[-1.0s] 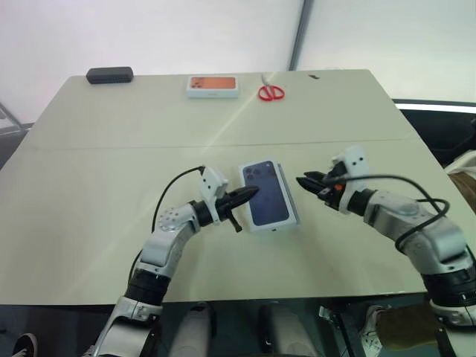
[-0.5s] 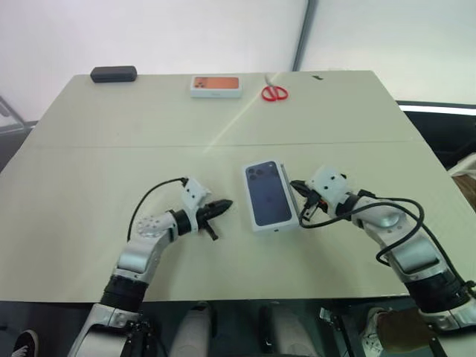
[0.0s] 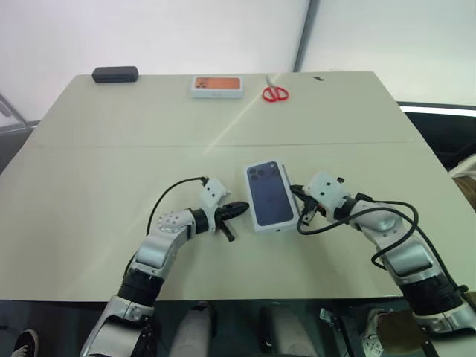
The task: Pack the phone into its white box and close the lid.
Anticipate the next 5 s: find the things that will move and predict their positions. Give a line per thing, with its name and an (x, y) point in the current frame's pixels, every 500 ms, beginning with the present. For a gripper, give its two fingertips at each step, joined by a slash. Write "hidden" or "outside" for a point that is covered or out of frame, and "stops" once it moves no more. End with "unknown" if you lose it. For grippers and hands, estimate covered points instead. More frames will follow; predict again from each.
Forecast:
left gripper: (249, 205)/(248, 204) (253, 203)/(252, 201) (257, 202)/(256, 199) (257, 199)/(256, 198) (259, 199)/(257, 198) (260, 199)/(258, 197) (257, 200)/(256, 198) (255, 201)/(253, 200) (254, 194)/(253, 192) (255, 180)/(253, 179) (261, 172)/(257, 169)
right gripper: (289, 187)/(290, 186) (293, 189)/(294, 188) (297, 191)/(299, 190) (298, 191)/(299, 190) (300, 190)/(302, 188) (301, 181)/(303, 179) (300, 190)/(301, 189) (299, 200)/(300, 198) (296, 196)/(298, 194) (295, 185)/(296, 183) (288, 181)/(291, 176)

